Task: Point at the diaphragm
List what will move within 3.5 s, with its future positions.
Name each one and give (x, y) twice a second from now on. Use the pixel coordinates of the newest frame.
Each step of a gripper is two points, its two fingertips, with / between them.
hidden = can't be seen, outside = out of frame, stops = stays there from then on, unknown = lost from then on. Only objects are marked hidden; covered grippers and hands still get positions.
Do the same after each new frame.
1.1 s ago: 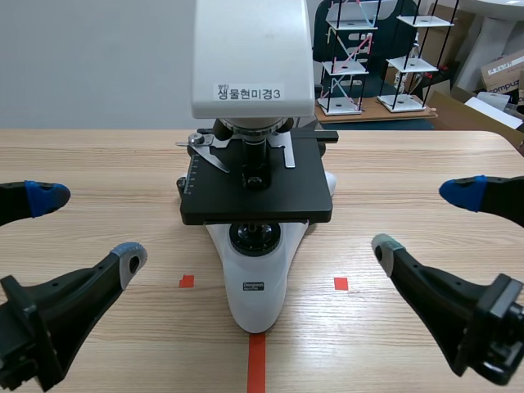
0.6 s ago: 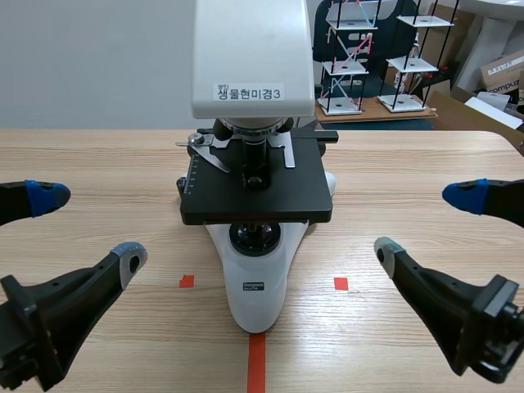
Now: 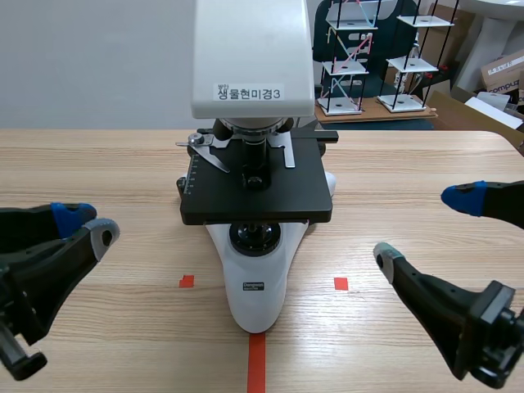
left gripper: (95, 212)/(114, 224) (137, 220)/(150, 229) (178, 228)/(186, 234) (208, 235)/(213, 238) (219, 238)/(224, 241) (228, 241)/(233, 244) stops

